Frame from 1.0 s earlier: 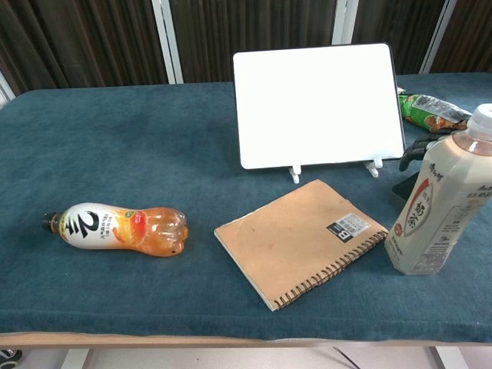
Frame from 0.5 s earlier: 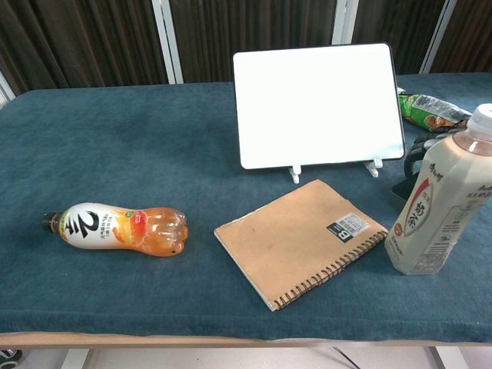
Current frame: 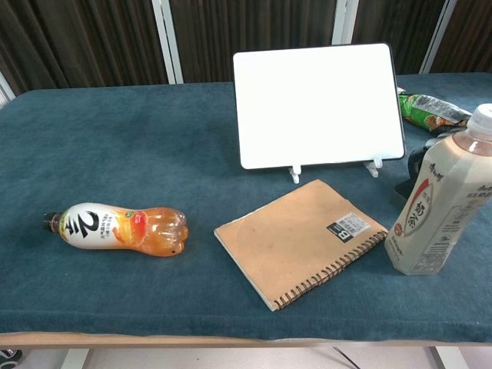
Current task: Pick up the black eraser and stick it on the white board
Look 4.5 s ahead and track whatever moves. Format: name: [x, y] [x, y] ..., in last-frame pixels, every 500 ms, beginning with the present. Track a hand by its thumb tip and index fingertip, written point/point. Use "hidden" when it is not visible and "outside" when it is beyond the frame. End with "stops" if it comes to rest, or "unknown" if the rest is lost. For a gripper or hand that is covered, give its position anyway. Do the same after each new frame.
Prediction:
black eraser: [424, 181] [415, 142] [390, 89] [354, 66] [358, 77] [361, 83] [365, 81] stops
milk tea bottle: [444, 197] [444, 197] [440, 197] [431, 197] [436, 197] [436, 195] [437, 195] [440, 195] stops
silver five-fingered robot hand: [437, 189]/[412, 175] [423, 157]/[402, 133] [394, 109]/[376, 75] [360, 83]/[342, 52] [363, 94]/[347, 64] [365, 98]/[351, 71] [370, 97]/[351, 66] [376, 99]/[344, 48] [387, 105]/[354, 45] outside

